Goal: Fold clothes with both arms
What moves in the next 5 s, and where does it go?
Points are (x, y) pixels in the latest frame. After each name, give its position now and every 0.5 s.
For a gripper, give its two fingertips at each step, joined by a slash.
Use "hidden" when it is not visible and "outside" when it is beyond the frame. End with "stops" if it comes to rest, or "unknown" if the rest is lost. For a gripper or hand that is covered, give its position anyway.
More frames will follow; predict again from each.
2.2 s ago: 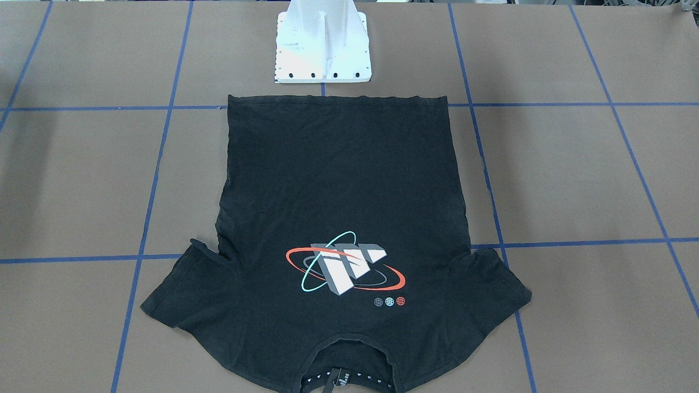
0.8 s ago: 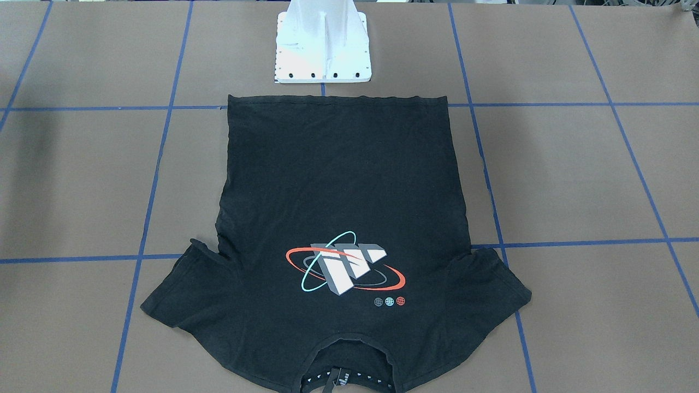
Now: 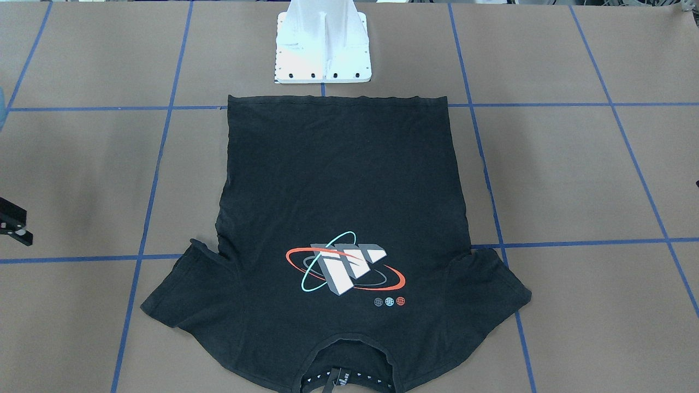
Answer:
robot's left gripper: outside outside/(668, 221) (695, 246)/(648, 224) (690, 246)/(643, 223) stops
robot's right gripper: (28, 241)/outside (115, 286)/(64, 303) (153, 304)/(108, 315) (162, 293)/(120, 302) (163, 296)/(127, 304) (157, 300)/(131, 306) (154, 303)/(137, 307) (151, 305)/(141, 307) (146, 306)/(145, 306) (151, 306)/(151, 306) (190, 289)/(190, 289)

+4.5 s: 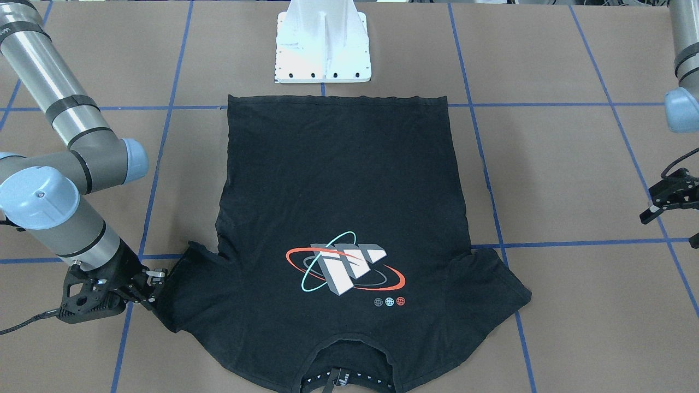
robot's left gripper: (689, 244)/(643, 222) (689, 244)/(643, 222) (689, 244)/(643, 222) (689, 244)/(643, 221) (689, 244)/(643, 221) (685, 244)/(640, 224) (648, 251)/(606, 243) (600, 266)/(563, 267) (558, 282)/(522, 285) (557, 290)/(517, 285) (549, 295)/(516, 293)
robot's right gripper: (153, 305)/(152, 306) (194, 288)/(194, 288) (258, 280)/(258, 280) (285, 282)/(285, 282) (291, 287)/(291, 287) (304, 289)/(297, 288) (304, 281)/(266, 282) (233, 265)/(183, 271) (203, 264)/(152, 271) stops

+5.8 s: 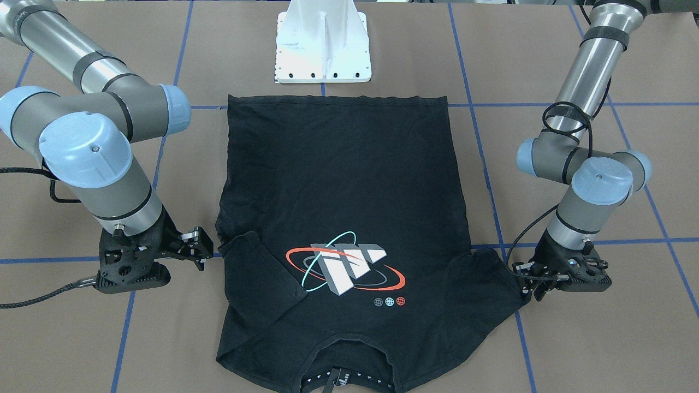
robot's left gripper: (536, 298)/(523, 298) (535, 298)/(523, 298) (531, 297)/(526, 297) (529, 297)/(528, 297) (514, 292)/(514, 293) (464, 288)/(464, 288) (418, 295)/(418, 295) (402, 296)/(401, 297) (409, 288)/(394, 295) (455, 230)/(417, 231) (453, 173)/(417, 169)
robot's right gripper: (200, 266)/(149, 274) (200, 267)/(149, 274) (200, 266)/(149, 274) (200, 267)/(149, 274) (204, 266)/(153, 273) (206, 265)/(155, 272) (207, 264)/(156, 271) (207, 264)/(156, 271) (207, 264)/(156, 271) (219, 237)/(170, 244) (231, 161)/(187, 166)

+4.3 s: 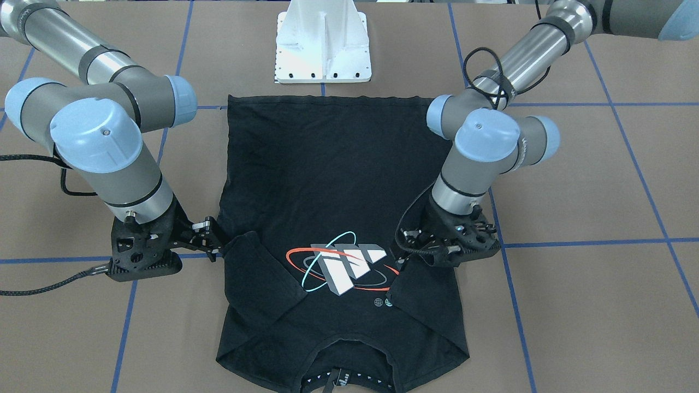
robot's left gripper: (432, 265)/(401, 271) (460, 199)/(422, 197) (443, 150)/(408, 145) (440, 111)/(408, 107) (445, 100)/(415, 98) (451, 100)/(424, 98) (449, 101)/(429, 100) (438, 100)/(437, 100) (437, 99)/(436, 99) (433, 93)/(431, 93) (432, 92)/(431, 92)
robot's right gripper: (211, 258)/(160, 266) (224, 201)/(178, 208) (236, 126)/(195, 130) (240, 91)/(202, 93) (242, 86)/(205, 87) (242, 85)/(205, 87) (242, 86)/(205, 87) (241, 86)/(205, 88) (242, 89)/(207, 89) (242, 98)/(208, 99) (240, 100)/(216, 102)

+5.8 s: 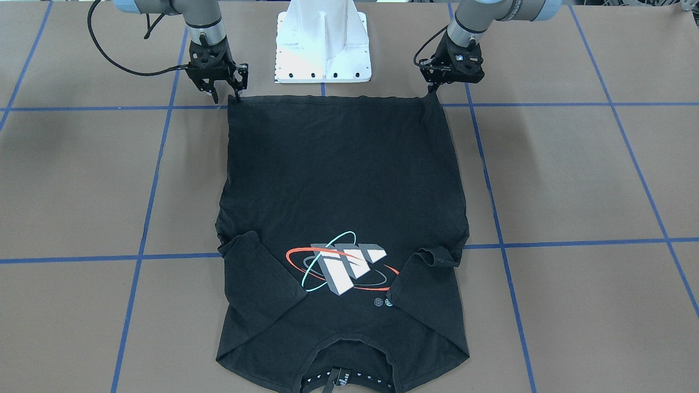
black printed T-shirt: (343, 242) (343, 242) (343, 242) (343, 242) (344, 234) (345, 223) (341, 186) (336, 142) (336, 153) (337, 174) (338, 194)
robot's left gripper: (431, 92)/(430, 92) (431, 91)/(430, 91) (430, 90)/(429, 89) (430, 89)/(429, 89) (429, 88)/(428, 88) (428, 58)/(427, 58) (428, 7)/(426, 6) outside (439, 61)/(437, 61) (463, 96)/(462, 96) (465, 126)/(464, 126)
robot's right gripper: (239, 102)/(217, 103) (235, 103)/(221, 103) (234, 103)/(224, 104) (234, 102)/(226, 102) (231, 102)/(231, 102) (229, 83)/(229, 83) (222, 12)/(222, 12) outside (216, 64)/(216, 64) (205, 94)/(204, 94) (210, 127)/(209, 127)

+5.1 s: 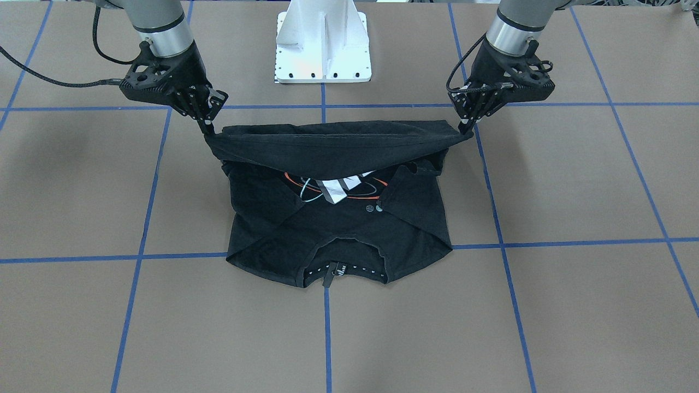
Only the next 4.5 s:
robot's left gripper: (465, 131)/(464, 131) (478, 160)/(476, 160) (482, 202)/(481, 202) (481, 226)/(479, 226) (470, 227)/(469, 227) (473, 229)/(471, 229) (481, 227)/(463, 228) (486, 190)/(445, 185) (487, 166)/(449, 158) (480, 158)/(445, 148)
robot's right gripper: (209, 131)/(209, 131) (201, 159)/(200, 159) (199, 185)/(199, 185) (203, 209)/(203, 209) (208, 218)/(208, 218) (206, 222)/(206, 222) (206, 224)/(204, 224) (229, 212)/(195, 208) (231, 193)/(188, 192) (231, 192)/(189, 191)

